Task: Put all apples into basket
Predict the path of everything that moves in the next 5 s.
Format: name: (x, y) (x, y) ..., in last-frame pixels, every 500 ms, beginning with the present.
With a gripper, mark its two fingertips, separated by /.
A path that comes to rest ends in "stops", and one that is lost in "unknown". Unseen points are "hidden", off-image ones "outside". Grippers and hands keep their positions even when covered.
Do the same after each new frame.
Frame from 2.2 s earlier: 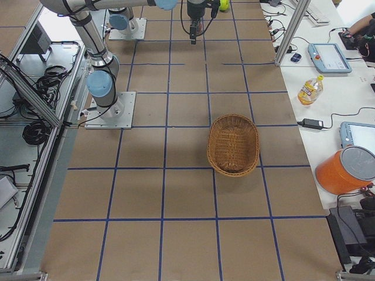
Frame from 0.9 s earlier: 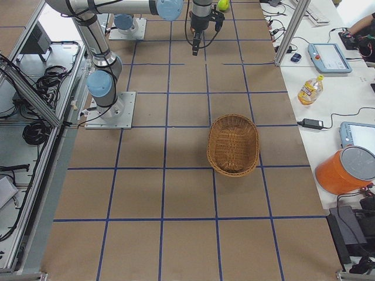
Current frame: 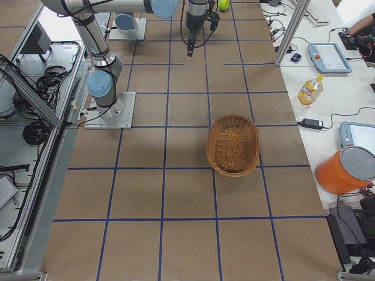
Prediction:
red-yellow apple: hidden hidden (198, 31) (196, 46) (196, 59) (204, 62) (206, 64) (202, 64) (199, 64) stops
robot's left gripper: (199, 21)/(197, 28) (198, 25)/(196, 31) (201, 23)/(201, 28) (198, 41)/(199, 47) (196, 56)/(197, 61) (201, 50)/(202, 57) (206, 27)/(206, 34) (207, 5)/(208, 10) (201, 4)/(201, 10) (199, 7)/(199, 13) (198, 11)/(198, 16)
robot's right gripper: (192, 44)/(190, 56) (188, 43)/(185, 54) (186, 38)/(183, 50) (186, 39)/(183, 51) (185, 42)/(182, 54) (186, 47)/(183, 59) (197, 59)/(194, 70) (209, 59)/(205, 69) (219, 52)/(215, 61) (216, 52)/(211, 61) (211, 56)/(205, 64)

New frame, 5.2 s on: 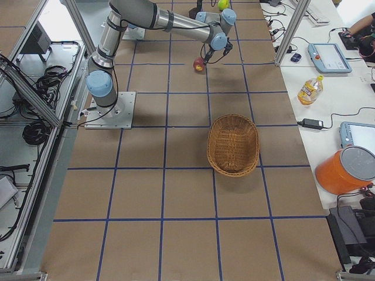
red-yellow apple: (199, 64) (200, 63) (201, 63) (205, 66) (215, 81) (221, 105) (225, 125) (229, 146) (235, 154) (242, 156) (243, 157)
dark red apple: (195, 13) (196, 14) (198, 14) (199, 14) hidden hidden hidden (204, 63) hidden hidden hidden
robot's left gripper: (198, 12)/(198, 17) (196, 13)/(195, 18) (200, 11)/(199, 16) (200, 16)/(200, 21) (199, 29)/(200, 35) (203, 46)/(204, 52) (205, 54)/(207, 61) (210, 44)/(211, 50) (213, 16)/(213, 22) outside/(215, 4) outside
robot's right gripper: (209, 56)/(204, 64) (203, 60)/(198, 68) (201, 60)/(196, 67) (206, 56)/(201, 63) (217, 71)/(213, 79) (220, 106)/(219, 116) (225, 139)/(225, 150) (229, 149)/(230, 160) (230, 141)/(232, 156) (226, 105)/(226, 120) (221, 61)/(220, 72)

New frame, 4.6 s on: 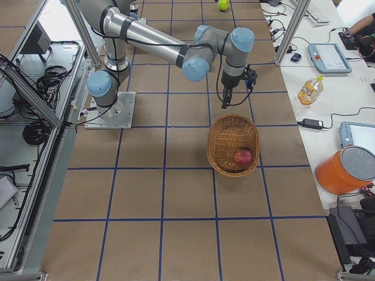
dark red apple: hidden hidden hidden (205, 61) (205, 61) (205, 61) (208, 60) (212, 58) (221, 63) (226, 91) (225, 124)
green apple: (223, 5) (223, 5) (223, 5) (223, 5) (223, 5) (223, 5) hidden hidden hidden (221, 18) (222, 36)
robot's left gripper: outside/(216, 2) outside outside/(223, 1) outside/(221, 2) outside/(219, 4) (224, 4)/(220, 7) (225, 5)/(221, 9) outside/(223, 2) (224, 2)/(221, 5) (220, 14)/(219, 19) (222, 33)/(223, 39)
robot's right gripper: (225, 94)/(224, 109) (219, 54)/(218, 64) (216, 48)/(218, 57) (213, 52)/(215, 61) (209, 52)/(211, 62) (206, 56)/(208, 66) (205, 58)/(207, 68) (207, 56)/(209, 65) (222, 56)/(223, 66) (230, 89)/(231, 101) (225, 122)/(227, 135)

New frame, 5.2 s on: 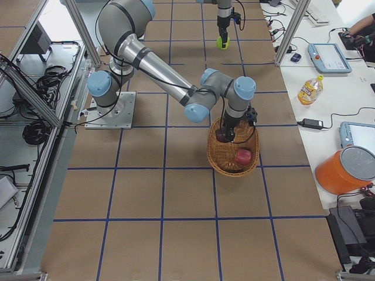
dark red apple: (224, 135) (226, 144) (226, 151) (220, 143) (221, 141) stops
green apple: (223, 42) (217, 52) (212, 61) (210, 59) (210, 59) (211, 59) (211, 59) (211, 59) (211, 59) (212, 58) (215, 59)
robot's left gripper: (222, 40)/(224, 46) (217, 54)/(220, 61) (212, 56)/(215, 63) (216, 43)/(218, 50) (211, 10)/(213, 17) outside outside outside stops
robot's right gripper: (225, 128)/(226, 141) (223, 136)/(225, 150) (225, 132)/(227, 148) (230, 112)/(231, 127) (232, 77)/(229, 90) (231, 56)/(225, 67) (224, 50)/(218, 60) (218, 50)/(212, 59) (215, 53)/(209, 62) (214, 55)/(208, 64) (216, 52)/(211, 61)

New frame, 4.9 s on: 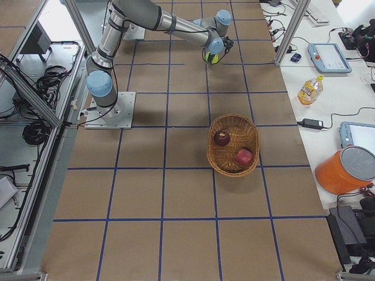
green apple: (212, 57) (226, 64) (238, 79) (237, 103) (239, 121) (242, 132) (244, 143) (238, 145) stops
robot's right gripper: (215, 54)/(210, 63) (226, 53)/(221, 62) (240, 76)/(236, 86) (240, 103)/(238, 115) (239, 116)/(238, 129) (242, 120)/(240, 133) (242, 119)/(240, 132) (230, 86)/(227, 100) (213, 44)/(208, 56) (196, 36)/(192, 46) (193, 39)/(189, 50)

